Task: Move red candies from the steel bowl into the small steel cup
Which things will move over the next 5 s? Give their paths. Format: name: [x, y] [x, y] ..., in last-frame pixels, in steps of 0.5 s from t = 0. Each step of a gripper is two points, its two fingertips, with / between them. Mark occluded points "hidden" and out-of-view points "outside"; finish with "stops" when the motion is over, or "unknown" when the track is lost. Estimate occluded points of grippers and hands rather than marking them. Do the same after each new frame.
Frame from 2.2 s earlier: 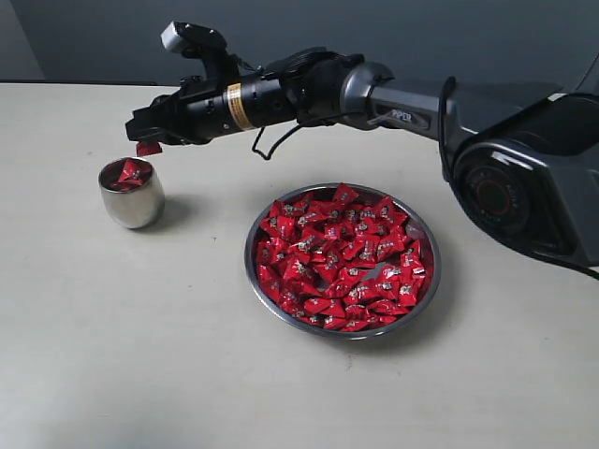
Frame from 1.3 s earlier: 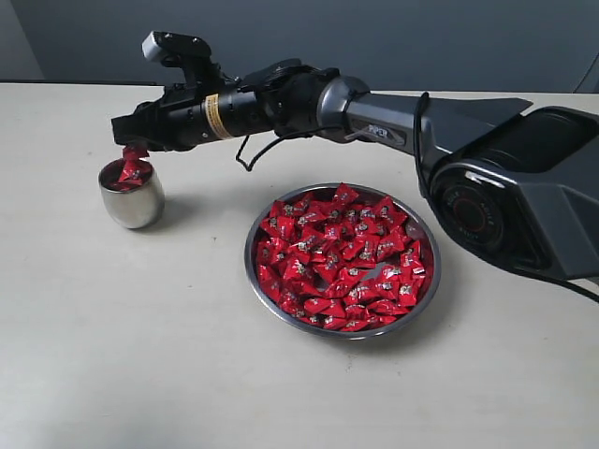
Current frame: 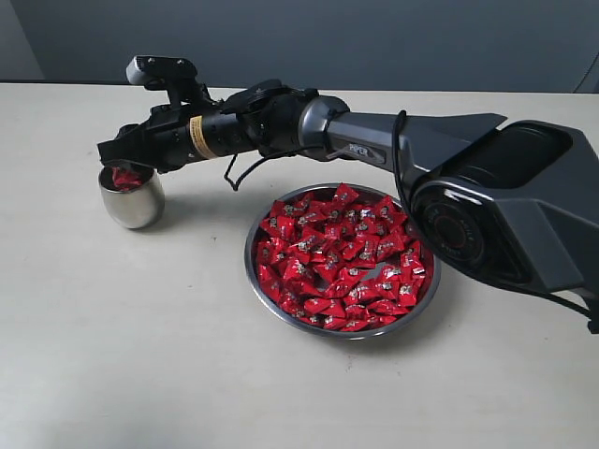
robot's right gripper: [94, 156]/[121, 152] [93, 151]/[119, 146] [90, 108]/[98, 107] [108, 69]/[108, 69] [233, 62]/[233, 62] [345, 77]/[345, 77] [382, 190]/[382, 190] [377, 241]/[377, 241] [364, 251]/[371, 250] [345, 262]/[366, 263] [336, 282]/[357, 284]

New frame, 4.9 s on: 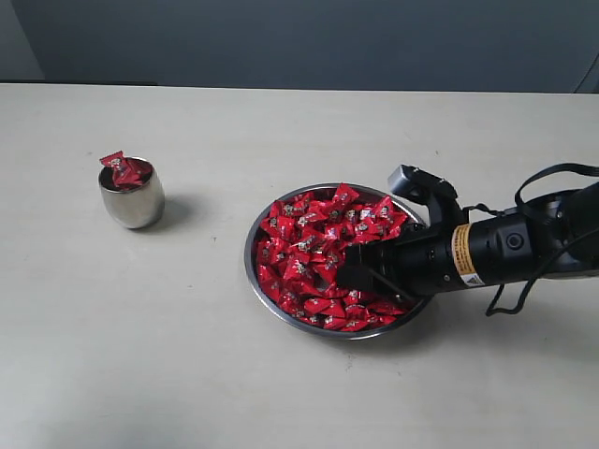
steel bowl of red candies: [343, 260] [343, 260] [343, 260] [339, 259] [329, 257] stops
robot's right gripper: [336, 278]/[357, 280] [334, 285]/[355, 288] [346, 286]/[368, 289] [335, 277]/[356, 281] [326, 277]/[346, 284] [329, 262]/[350, 267] [336, 250]/[358, 251] [325, 213]/[346, 211] [457, 118]/[458, 118] [550, 198]/[550, 198] [509, 159]/[509, 159]

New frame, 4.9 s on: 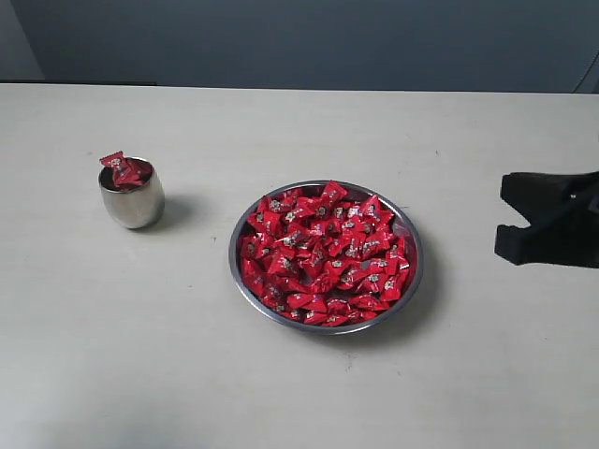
robot's right gripper: [512, 179]/[512, 179] [503, 115]/[503, 115] [553, 35]/[553, 35] outside [504, 16]/[504, 15] [492, 87]/[492, 87] [401, 205]/[402, 205] [368, 230]/[373, 228] [325, 268]/[351, 260] [317, 265]/[340, 256] [323, 274]/[346, 264]

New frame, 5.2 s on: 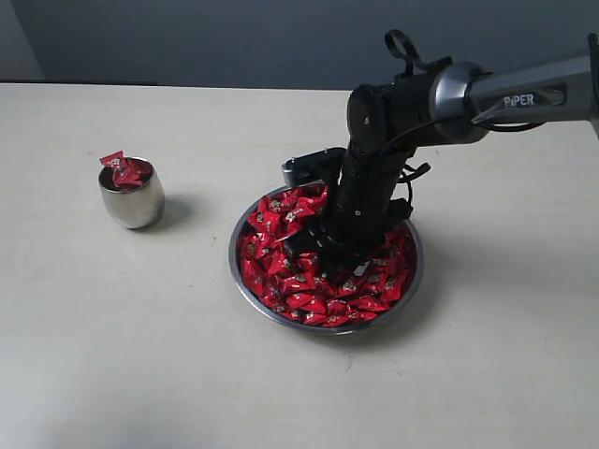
robot's right gripper: [322, 281]/[345, 271] [329, 279]/[343, 273] [335, 234]/[348, 227] [316, 156]/[331, 150] [282, 143]/[297, 138] [226, 110]/[241, 107] [150, 123]/[165, 118] [121, 150]/[136, 145] [113, 163]/[128, 158] [115, 168]/[130, 163] [115, 170]/[131, 165]

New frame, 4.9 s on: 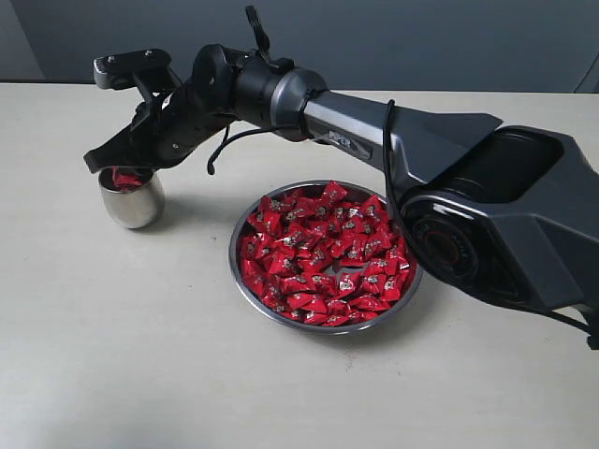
robot's right gripper: [115, 169]/[130, 164] [106, 171]/[137, 160] [96, 136]/[128, 125] [117, 106]/[139, 97] [155, 48]/[155, 48] outside outside outside [438, 120]/[438, 120] [421, 209]/[421, 209] [378, 246]/[378, 246]

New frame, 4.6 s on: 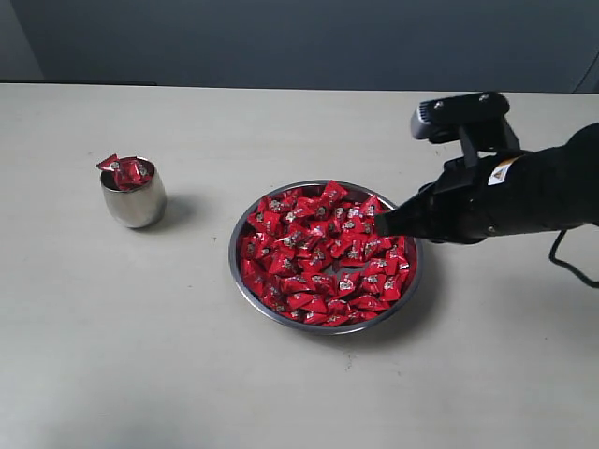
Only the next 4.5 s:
robot's right gripper: [405, 220]/[405, 220] [371, 240]/[371, 240] [364, 259]/[364, 259] [336, 253]/[363, 247] [332, 272]/[360, 267] [333, 280]/[360, 276] [330, 287]/[358, 283] [337, 299]/[364, 292] [335, 293]/[362, 286] [336, 288]/[350, 283]

